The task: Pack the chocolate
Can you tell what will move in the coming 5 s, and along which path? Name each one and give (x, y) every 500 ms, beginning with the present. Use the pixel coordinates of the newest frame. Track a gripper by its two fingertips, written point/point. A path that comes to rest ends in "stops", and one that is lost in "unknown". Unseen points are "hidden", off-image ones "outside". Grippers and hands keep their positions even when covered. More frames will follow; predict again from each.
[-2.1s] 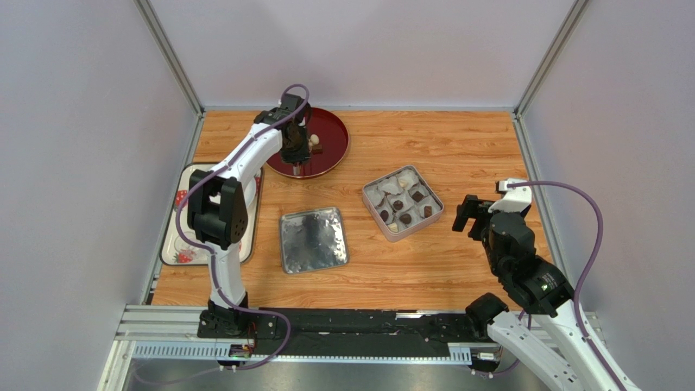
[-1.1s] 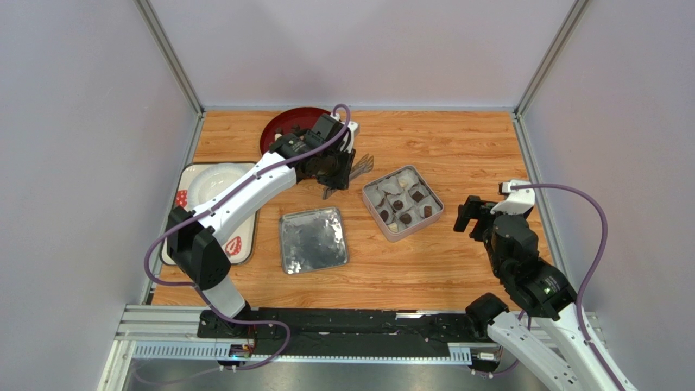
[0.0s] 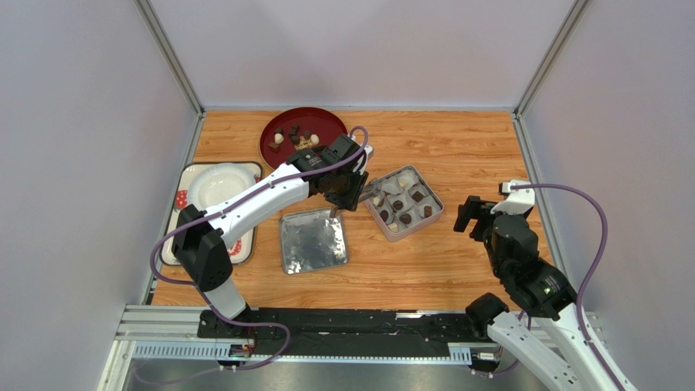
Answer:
metal tongs: (357, 200) (346, 188) (298, 162) (276, 151) (274, 144) (273, 144) (270, 145) (269, 145) (269, 151) (285, 159) (323, 169)
brown square chocolate: (274, 146) (274, 146) hidden hidden hidden hidden hidden hidden hidden (302, 143) (340, 152)
robot's left gripper: (347, 205)/(355, 209) (338, 195)/(345, 198) (288, 171)/(296, 171) (264, 165)/(274, 163) (269, 159)/(279, 156) (268, 159)/(279, 157) (264, 161)/(275, 159) (263, 163)/(273, 160) (266, 167)/(275, 165) (277, 171)/(286, 171) (317, 179)/(326, 181)

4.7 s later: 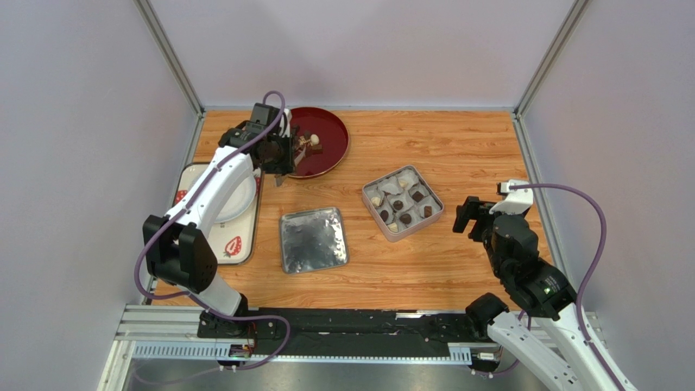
metal tongs: (291, 162) (340, 173) (358, 183) (368, 190) (371, 190) (371, 191) (372, 191) (371, 188) (362, 169) (356, 149) (360, 153)
brown square chocolate: (302, 143) (361, 157) (379, 171) (388, 181) (390, 182) (390, 184) stops
robot's left gripper: (286, 172)/(295, 172) (330, 181)/(339, 183) (352, 195)/(360, 198) (359, 197)/(367, 200) (361, 198)/(369, 201) (361, 198)/(371, 201) (361, 198)/(371, 202) (363, 197)/(372, 200) (353, 175)/(360, 177) (347, 157)/(354, 159) (353, 162)/(362, 165)

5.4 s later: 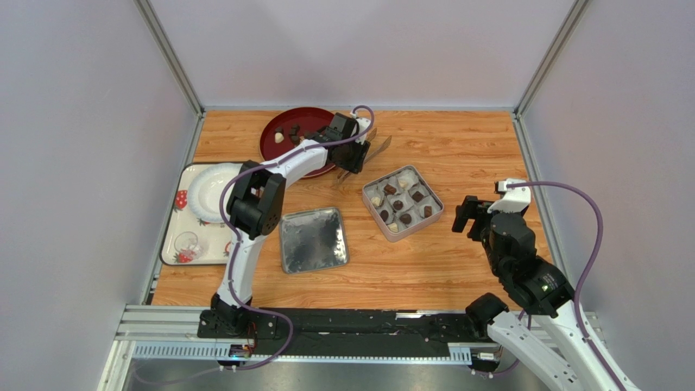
tin lid with rabbit picture: (314, 240) (314, 240) (314, 240) (314, 240) (314, 240) (314, 240) (314, 240) (317, 240) (321, 238) (315, 236) (311, 207)
robot's left gripper: (351, 165)/(362, 170) (348, 164)/(362, 170) (344, 161)/(359, 168) (313, 152)/(331, 155) (279, 224)/(295, 224) (275, 237)/(285, 234) (278, 245)/(285, 243) (284, 248)/(289, 247) (288, 246)/(288, 246) (282, 241)/(282, 241) (277, 208)/(277, 208)
robot's right gripper: (458, 207)/(490, 210) (458, 207)/(490, 210) (458, 207)/(490, 210) (455, 208)/(487, 211) (438, 215)/(468, 213) (420, 225)/(446, 222) (416, 233)/(440, 230) (415, 233)/(439, 231) (412, 234)/(435, 231) (397, 238)/(418, 235) (377, 226)/(393, 220)

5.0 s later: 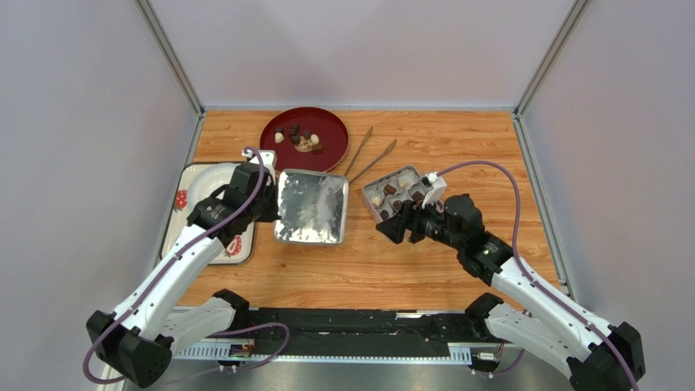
tin lid with rabbit picture: (311, 207) (320, 202) (332, 194) (344, 190) (335, 187) (327, 194) (326, 205) (324, 210) (323, 207) (318, 200) (304, 183)
robot's left gripper: (277, 208)/(277, 208) (281, 202)/(281, 202) (292, 193)/(292, 193) (288, 193)/(302, 194) (292, 193)/(305, 189) (301, 200)/(314, 192) (303, 208)/(316, 200) (302, 209)/(310, 200) (307, 206)/(309, 204) (305, 197)/(306, 196) (293, 182)/(295, 181)
robot's right gripper: (377, 226)/(393, 220) (356, 210)/(368, 202) (342, 206)/(348, 200) (358, 200)/(360, 198) (365, 205)/(367, 202) (352, 211)/(355, 208) (344, 216)/(346, 214) (339, 219)/(341, 216) (331, 224)/(339, 215) (327, 237)/(343, 216) (343, 230)/(362, 209)

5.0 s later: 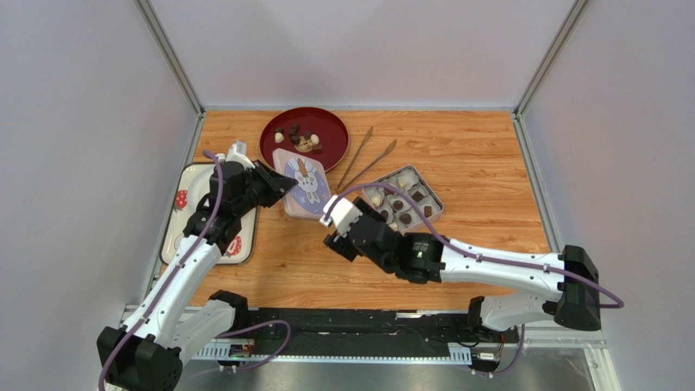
brown square chocolate: (390, 189) (390, 189) (390, 189) (370, 202) hidden hidden hidden hidden hidden hidden hidden
square pink chocolate tin: (403, 203) (403, 203) (403, 203) (379, 219) stops
tin lid with rabbit picture: (304, 184) (306, 187) (314, 199) (324, 202) (341, 193) (360, 190) (360, 188) (358, 204) (361, 213) (367, 213) (370, 211)
robot's left gripper: (294, 182)/(295, 181) (292, 182)/(294, 182) (301, 198)/(302, 197) (309, 199)/(310, 198) (323, 191)/(324, 190) (344, 187)/(344, 186) (342, 188)/(343, 187) (332, 215)/(343, 210) (328, 228)/(342, 221) (334, 230)/(348, 223) (343, 229)/(357, 223)
robot's right gripper: (340, 235)/(358, 212) (418, 162)/(441, 166) (414, 174)/(432, 182) (394, 203)/(409, 208) (389, 192)/(401, 199) (380, 188)/(387, 194) (384, 187)/(387, 190) (382, 199)/(385, 200) (382, 206)/(385, 208) (386, 204)/(390, 205) (390, 204)/(394, 205)

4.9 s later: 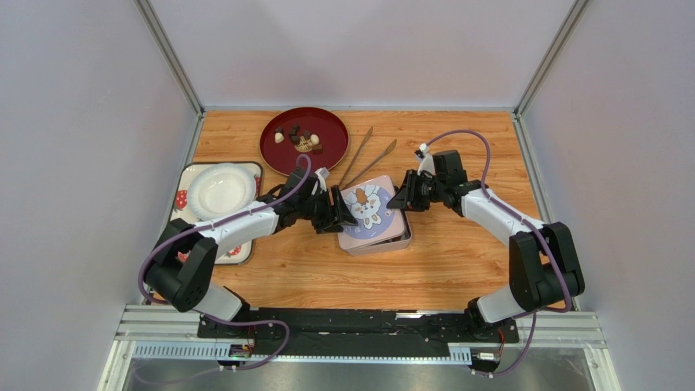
robot's left gripper: (343, 229)/(357, 223) (334, 222)/(350, 216) (340, 227)/(356, 220) (344, 223)/(360, 216) (347, 221)/(363, 214) (342, 230)/(355, 225) (345, 237)/(356, 233) (349, 243)/(358, 240) (352, 245)/(356, 243) (337, 238)/(348, 232) (338, 196)/(349, 191)
robot's right gripper: (390, 204)/(394, 205) (392, 202)/(398, 204) (396, 204)/(408, 206) (397, 201)/(416, 205) (398, 205)/(413, 208) (398, 206)/(411, 209) (402, 210)/(415, 213) (407, 228)/(416, 230) (407, 229)/(414, 231) (411, 213)/(419, 215) (402, 184)/(411, 187)

